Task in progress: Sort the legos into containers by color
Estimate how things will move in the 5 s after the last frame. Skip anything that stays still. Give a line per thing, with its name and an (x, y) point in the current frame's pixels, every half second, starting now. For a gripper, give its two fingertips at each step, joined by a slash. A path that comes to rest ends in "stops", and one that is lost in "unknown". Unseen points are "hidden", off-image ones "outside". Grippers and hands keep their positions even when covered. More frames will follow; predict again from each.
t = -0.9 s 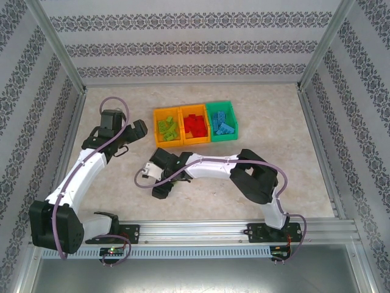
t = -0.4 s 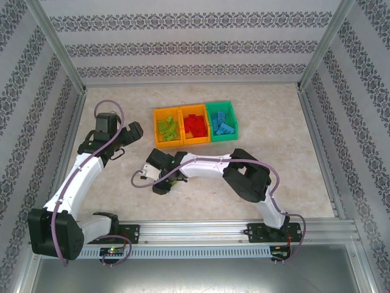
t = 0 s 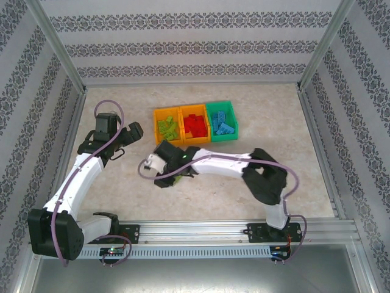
lime green lego brick: (175, 179) (175, 179) hidden hidden hidden hidden hidden hidden hidden (165, 128) (165, 128)
robot's left gripper: (118, 139)/(137, 130) (140, 148)/(161, 148) (159, 168)/(178, 175) (164, 175)/(180, 183) (168, 177)/(179, 183) (172, 173)/(177, 176) (164, 128)/(170, 129) (162, 125)/(176, 126) (144, 120)/(167, 120) (119, 130)/(141, 130) (117, 136)/(139, 137)
robot's right gripper: (158, 182)/(160, 177) (213, 112)/(218, 111) (220, 107)/(225, 107) (218, 113)/(230, 113) (223, 110)/(237, 111) (231, 122)/(246, 123) (235, 136)/(250, 137) (236, 137)/(252, 138) (248, 136)/(270, 136) (256, 142)/(277, 143) (255, 134)/(276, 136)

